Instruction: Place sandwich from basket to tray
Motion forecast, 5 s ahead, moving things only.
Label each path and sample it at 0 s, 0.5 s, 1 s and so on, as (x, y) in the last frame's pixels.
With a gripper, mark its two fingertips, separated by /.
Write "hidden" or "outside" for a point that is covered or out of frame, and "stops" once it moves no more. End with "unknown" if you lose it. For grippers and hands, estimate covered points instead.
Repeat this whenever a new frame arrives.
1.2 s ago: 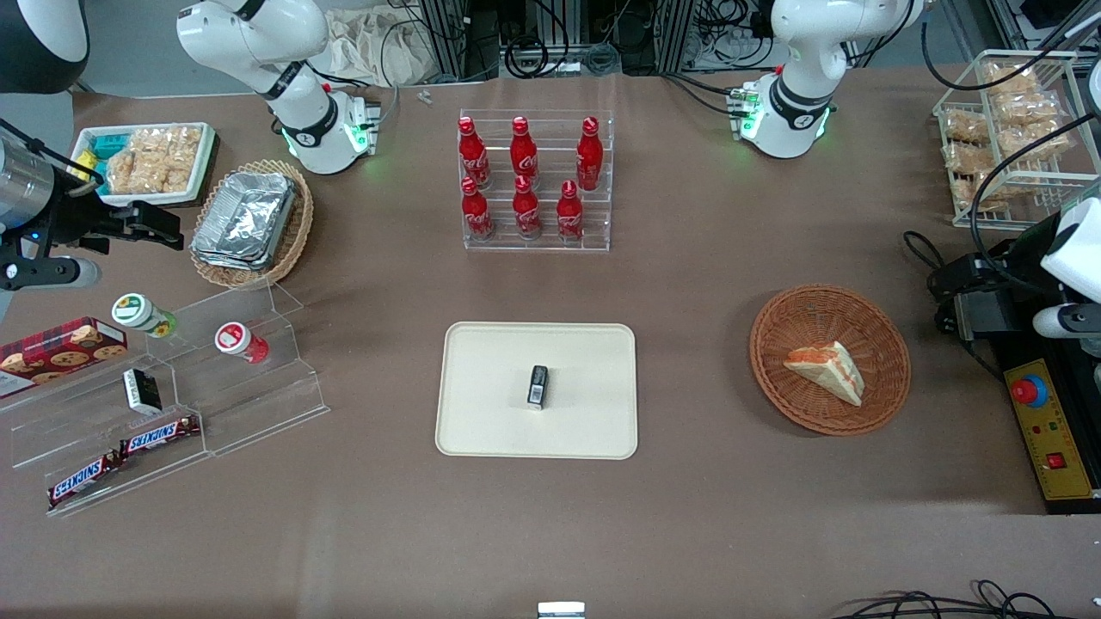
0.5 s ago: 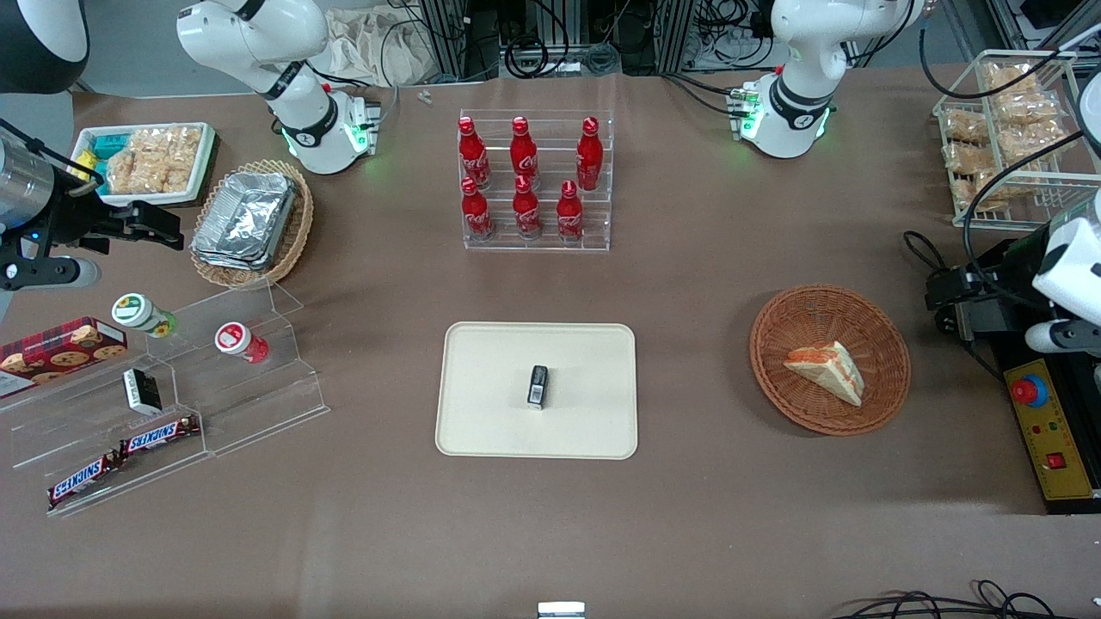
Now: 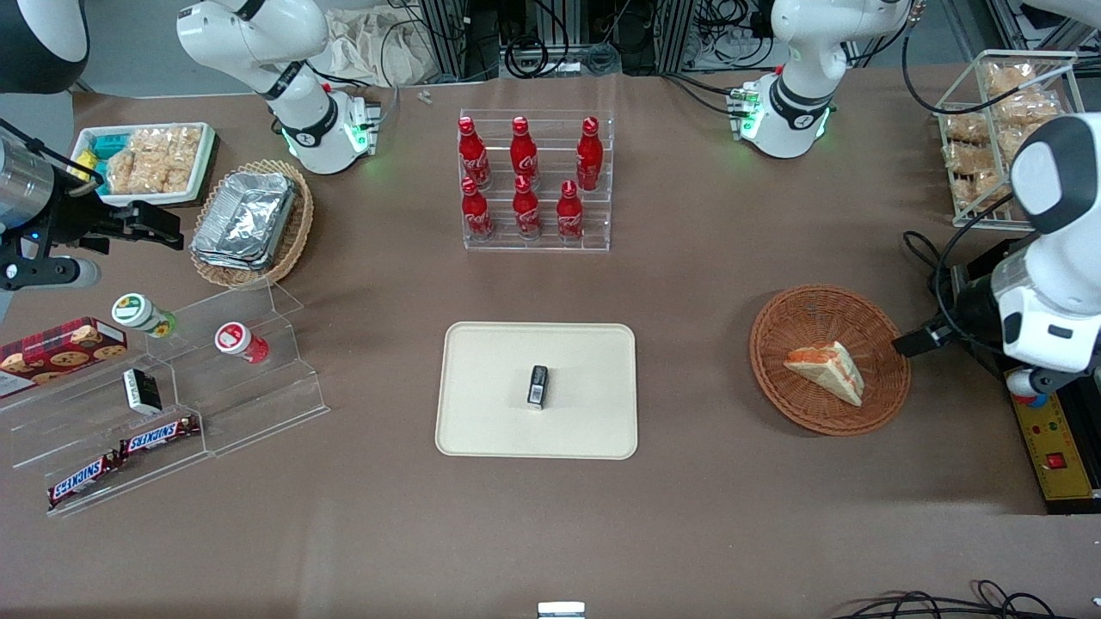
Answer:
triangular sandwich: (828, 370) (828, 370) (828, 370) (828, 370) (828, 370) (828, 370) (828, 370) (855, 368) (874, 369) (807, 372) (714, 371)
gripper: (903, 359)/(950, 331) (868, 391)/(899, 350) (843, 404)/(866, 360) (833, 391)/(856, 349) (829, 379)/(853, 339) (830, 383)/(847, 351) (833, 375)/(837, 366) (853, 375)/(857, 368) (907, 370)/(912, 362) (816, 364)/(824, 359) (666, 357)/(675, 356)

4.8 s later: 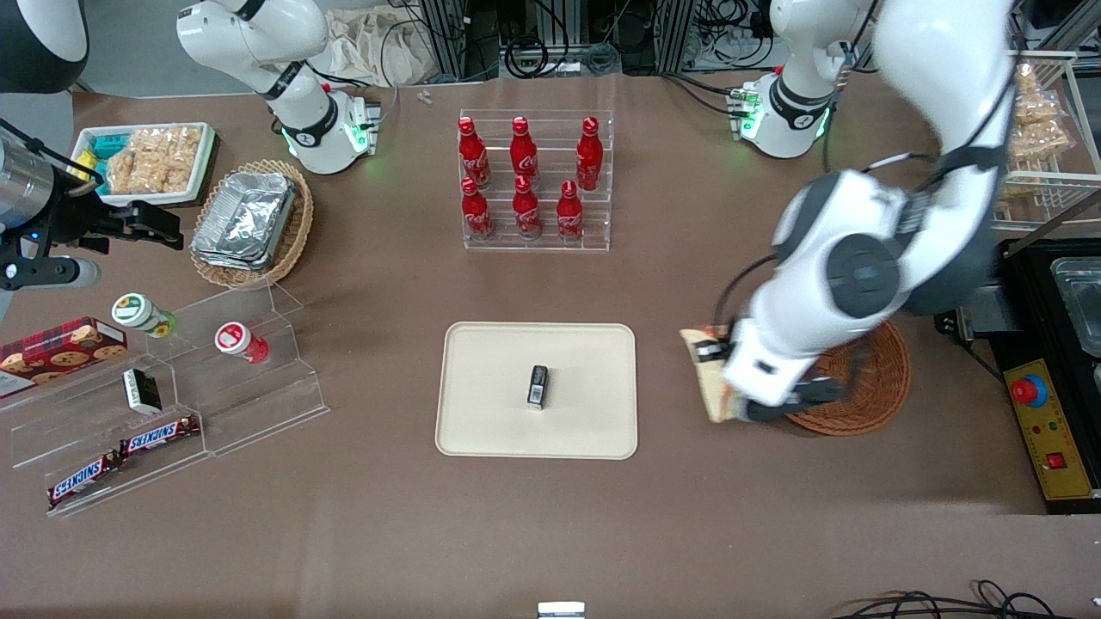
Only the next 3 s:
triangular sandwich: (714, 371) hidden hidden hidden hidden hidden (609, 382)
gripper: (713, 362)/(722, 360) (635, 374)/(643, 373) (610, 373)/(618, 373) (597, 378)/(632, 377) (635, 399)/(688, 392) (778, 377)/(840, 364) (900, 329)/(964, 322)

